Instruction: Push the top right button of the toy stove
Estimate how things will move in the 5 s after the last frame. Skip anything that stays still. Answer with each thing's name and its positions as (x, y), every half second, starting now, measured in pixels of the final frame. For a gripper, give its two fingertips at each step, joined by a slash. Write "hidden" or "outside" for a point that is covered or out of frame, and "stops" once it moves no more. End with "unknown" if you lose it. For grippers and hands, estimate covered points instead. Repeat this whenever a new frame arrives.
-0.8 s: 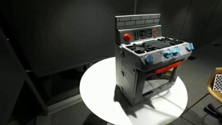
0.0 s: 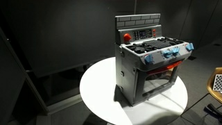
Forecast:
black two-finger robot gripper: outside (208, 19)/(221, 14) (185, 21)/(206, 16) (174, 23)/(196, 20) (172, 24)/(193, 21) (168, 26)/(188, 24) (164, 29)/(181, 28) (159, 31)/(175, 31) (154, 31)/(170, 32) (152, 31)/(168, 32) (157, 28)/(173, 28)

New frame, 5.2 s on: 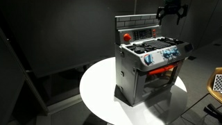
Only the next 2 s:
black two-finger robot gripper: (160, 25)/(177, 25) (172, 20)/(192, 17) (181, 16)/(199, 13) (195, 13)/(209, 11) (208, 11)/(218, 10)

